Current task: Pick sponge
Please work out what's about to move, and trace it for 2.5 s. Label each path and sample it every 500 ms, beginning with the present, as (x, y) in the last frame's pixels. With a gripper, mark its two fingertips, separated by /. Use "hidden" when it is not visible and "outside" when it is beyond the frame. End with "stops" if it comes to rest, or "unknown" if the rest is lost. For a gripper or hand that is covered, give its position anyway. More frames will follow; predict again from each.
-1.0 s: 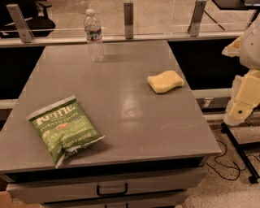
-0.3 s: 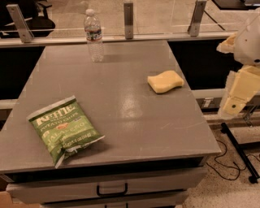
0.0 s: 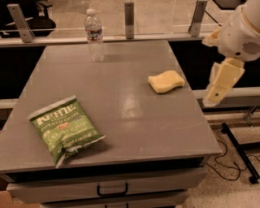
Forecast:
yellow sponge: (166, 82) (166, 82) (166, 82) (166, 82) (165, 82) (162, 78)
robot gripper: (208, 104)/(203, 42) (183, 96)/(181, 44) (169, 95)/(169, 52) (164, 96)/(167, 62) (159, 95)/(161, 72) (156, 89)/(157, 70)

